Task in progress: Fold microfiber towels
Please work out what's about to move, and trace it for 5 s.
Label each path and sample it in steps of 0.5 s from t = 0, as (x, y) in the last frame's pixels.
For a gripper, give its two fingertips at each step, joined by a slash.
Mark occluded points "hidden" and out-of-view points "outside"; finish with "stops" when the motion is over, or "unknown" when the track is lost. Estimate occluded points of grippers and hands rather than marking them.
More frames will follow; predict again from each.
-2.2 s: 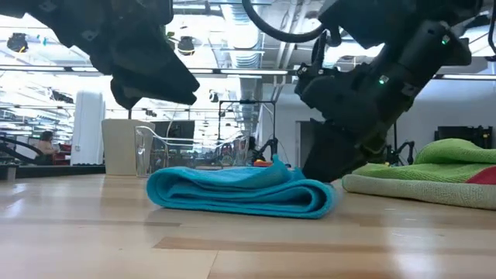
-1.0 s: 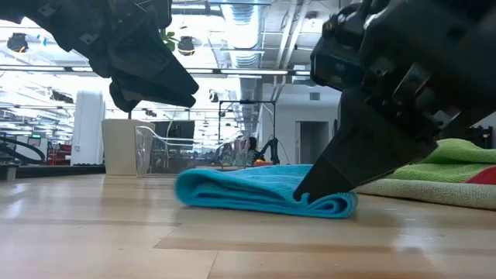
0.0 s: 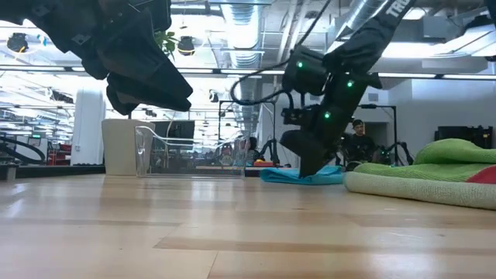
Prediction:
blue microfiber towel: (305, 175) (320, 175) (329, 175) stops
green microfiber towel: (439, 163) (439, 163) (439, 163) (439, 163) (439, 164) (439, 162) (439, 160) (437, 160) (438, 154) (439, 149) (440, 146)
robot's left gripper: (189, 108)/(190, 97) (192, 105)/(192, 94) (205, 95)/(204, 74) (236, 79)/(234, 51) (240, 81)/(238, 53) (259, 61)/(257, 33) (291, 31)/(287, 8) (393, 86)/(396, 97) (387, 132)/(388, 152) (375, 154)/(371, 176) (378, 149)/(376, 172)
robot's right gripper: (307, 187)/(308, 186) (329, 170)/(331, 169) (416, 126)/(422, 123) (477, 110)/(478, 111) (466, 148)/(461, 146) (474, 145)/(474, 145) outside outside outside outside outside

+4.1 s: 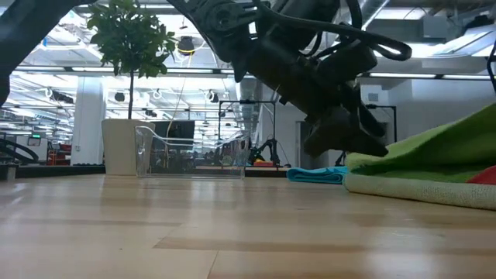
green microfiber towel: (438, 152) (439, 149) (440, 146) (442, 143) (395, 127) (348, 111) (274, 100) (228, 100) (166, 138) (130, 162) (132, 163)
robot's left gripper: (385, 136)/(386, 156) (376, 150)/(373, 172) (377, 160)/(375, 184) (375, 162)/(375, 181) (364, 157)/(364, 157) (268, 45)/(268, 45) (178, 4)/(178, 4) (159, 19)/(159, 19) (58, 67)/(58, 67) (38, 64)/(38, 64) (65, 63)/(65, 63)
robot's right gripper: outside outside outside outside outside outside outside (301, 15)/(301, 15) (291, 57)/(291, 59) (287, 15)/(286, 45) (144, 101)/(167, 115)

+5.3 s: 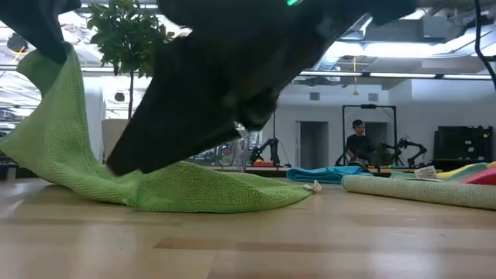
green microfiber towel: (132, 163) (130, 157) (128, 152) (175, 117) (188, 104) (195, 102) (184, 118) (188, 135) (177, 142) (167, 149) (171, 145)
robot's left gripper: (65, 63)/(65, 63) (59, 58)/(59, 58) (52, 60)/(52, 60) (33, 39)/(33, 39) (111, 14)/(111, 14) (115, 30)/(115, 30) (47, 73)/(47, 73) outside (33, 91)/(33, 91) (58, 94)/(58, 94) (48, 88)/(48, 88)
robot's right gripper: (111, 175)/(141, 172) (149, 212)/(172, 204) (216, 155)/(216, 155) (312, 15)/(312, 15) (310, 35)/(310, 35) (304, 37)/(304, 37) (351, 61)/(351, 61) (364, 69)/(364, 69) (319, 109)/(319, 109) (334, 123)/(334, 123) (352, 100)/(353, 100)

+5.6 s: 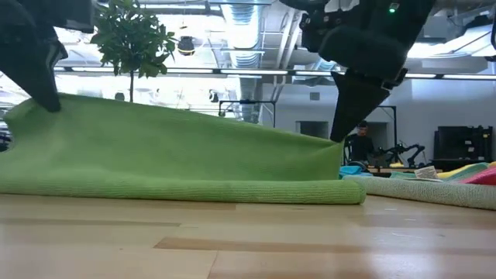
green microfiber towel: (167, 157) (177, 153) (172, 157) (173, 169) (174, 182) (174, 188) stops
robot's left gripper: (56, 110)/(56, 110) (66, 109)/(66, 109) (77, 108)/(77, 108) (65, 127)/(65, 127) (75, 125)/(74, 126) (89, 119)/(86, 121) (60, 145)/(60, 146) (50, 162)/(50, 162) (64, 168)/(64, 168) (74, 156)/(74, 156) (70, 131)/(70, 131)
robot's right gripper: (338, 140)/(339, 140) (345, 116)/(346, 116) (349, 146)/(350, 146) (333, 148)/(334, 148) (331, 151)/(334, 149) (312, 146)/(317, 145) (272, 125)/(279, 127) (266, 140)/(273, 143) (261, 160)/(268, 162) (265, 189)/(271, 190) (267, 191)/(274, 191)

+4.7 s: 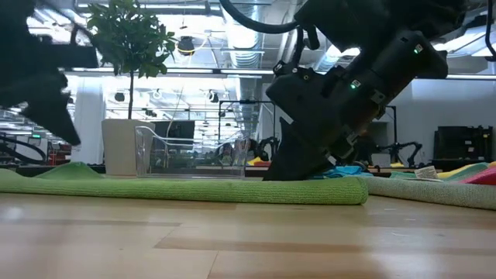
green microfiber towel: (174, 188) (174, 188) (172, 188) (173, 189) (183, 190) (190, 191) (190, 191) (180, 188) (166, 180) (152, 173) (141, 170)
robot's left gripper: (78, 142)/(78, 142) (37, 172)/(37, 172) outside outside outside (0, 183)/(0, 183) (1, 183)/(1, 183) (4, 181)/(4, 181) (6, 180)/(6, 180) (25, 171)/(25, 171) (39, 173)/(39, 173)
robot's right gripper: (265, 189)/(271, 190) (269, 191)/(276, 192) (274, 159)/(280, 162) (306, 198)/(310, 196) (334, 150)/(334, 152) (358, 173)/(350, 170) (379, 229)/(370, 215) (347, 184)/(345, 182) (240, 99)/(240, 99) (200, 72)/(200, 73) (174, 109)/(175, 110)

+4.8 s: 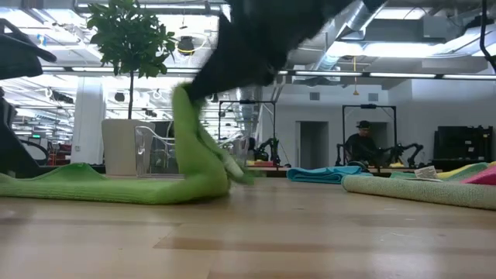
green microfiber towel: (143, 169) (139, 172) (135, 175) (133, 175) (132, 174) (130, 175) (126, 176) (122, 175) (119, 176) (116, 184) (116, 184)
robot's left gripper: (37, 172)/(37, 172) (39, 173)/(39, 173) (38, 174)/(38, 174) (39, 167)/(39, 167) (52, 123)/(52, 123) (60, 119)/(60, 119) (59, 120)/(59, 120) (59, 120)/(59, 120) (63, 117)/(63, 117) (62, 120)/(62, 120) (54, 139)/(54, 139)
robot's right gripper: (182, 98)/(183, 98) (165, 127)/(167, 128) (150, 110)/(163, 115) (140, 100)/(159, 107) (226, 155)/(227, 145) (244, 192)/(238, 169) (242, 189)/(240, 175) (201, 137)/(201, 134) (180, 132)/(185, 126) (102, 95)/(128, 97) (53, 132)/(95, 130)

